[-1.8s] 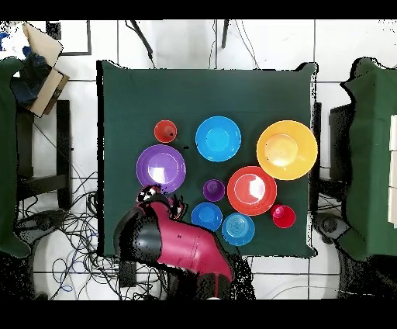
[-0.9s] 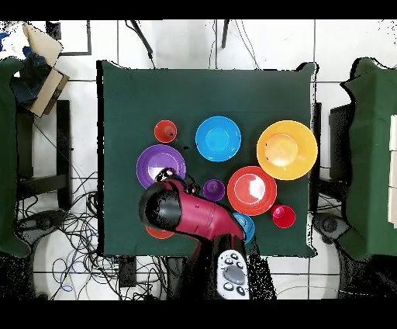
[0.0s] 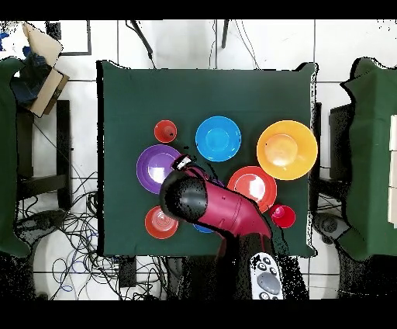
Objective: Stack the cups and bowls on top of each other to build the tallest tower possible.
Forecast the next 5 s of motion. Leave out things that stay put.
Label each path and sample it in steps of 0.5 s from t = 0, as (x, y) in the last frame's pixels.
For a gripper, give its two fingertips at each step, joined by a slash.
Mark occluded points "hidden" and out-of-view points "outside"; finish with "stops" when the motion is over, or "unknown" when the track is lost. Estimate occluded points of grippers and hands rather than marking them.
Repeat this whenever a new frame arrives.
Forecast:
gripper: (191, 158)/(201, 167) (184, 156)/(195, 165) (180, 158)/(190, 166) (180, 161)/(191, 169) (174, 169)/(185, 177) (169, 178)/(179, 185) (175, 181)/(185, 188) (176, 182)/(187, 189) (179, 182)/(189, 189) (183, 183)/(193, 190) (192, 186)/(202, 193)

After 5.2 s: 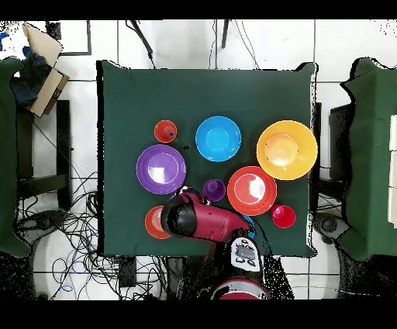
gripper: (193, 186)/(203, 192) (194, 186)/(204, 192) (195, 185)/(205, 191) (193, 177)/(203, 183) (186, 171)/(196, 178) (184, 172)/(195, 178) (185, 172)/(195, 178) (185, 171)/(196, 177) (186, 170)/(197, 177) (186, 171)/(197, 177) (186, 175)/(197, 181)

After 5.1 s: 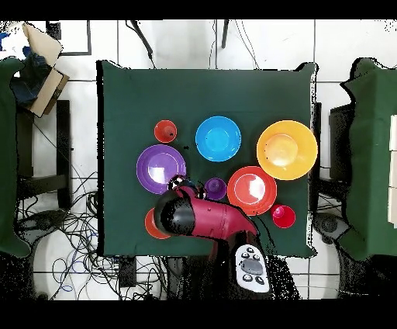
gripper: (186, 176)/(197, 183) (188, 181)/(198, 188) (192, 180)/(202, 186) (198, 186)/(208, 192) (201, 186)/(211, 193) (201, 188)/(211, 194) (202, 185)/(212, 191) (202, 185)/(211, 191) (202, 184)/(212, 190) (203, 183)/(213, 189) (207, 183)/(216, 189)

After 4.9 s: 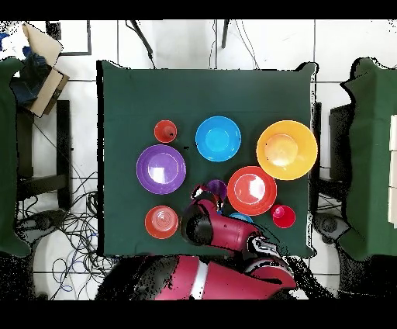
small purple cup: (216, 190) (216, 189) (214, 192) (210, 193) stops
gripper: (206, 183)/(216, 189) (206, 182)/(215, 188) (196, 184)/(206, 189) (191, 187)/(201, 192) (187, 189)/(197, 195) (187, 188)/(197, 194) (184, 185)/(194, 191) (171, 179)/(182, 186) (153, 177)/(163, 183) (134, 180)/(145, 186) (127, 188)/(137, 194)

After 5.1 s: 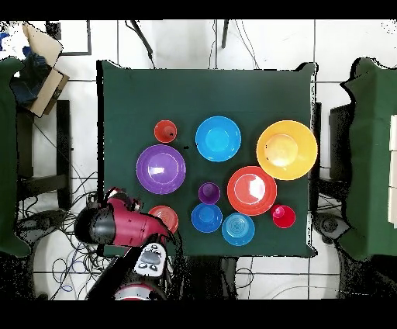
gripper: (127, 188)/(137, 195) (135, 200)/(145, 206) (145, 198)/(154, 205) (147, 197)/(157, 204) (145, 191)/(155, 198) (142, 192)/(151, 199) (143, 205)/(152, 211) (146, 211)/(155, 217) (147, 216)/(155, 223) stops

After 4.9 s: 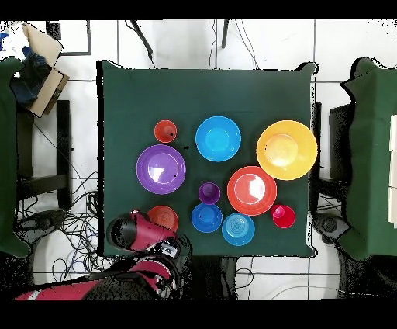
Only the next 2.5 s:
small orange-red bowl: (162, 222) (154, 233) (152, 240) (184, 237) (237, 225) (262, 217)
gripper: (146, 215)/(154, 222) (147, 217)/(147, 217) (140, 228)/(140, 228) (172, 221)/(172, 221) (233, 207)/(233, 207) (269, 192)/(269, 192)

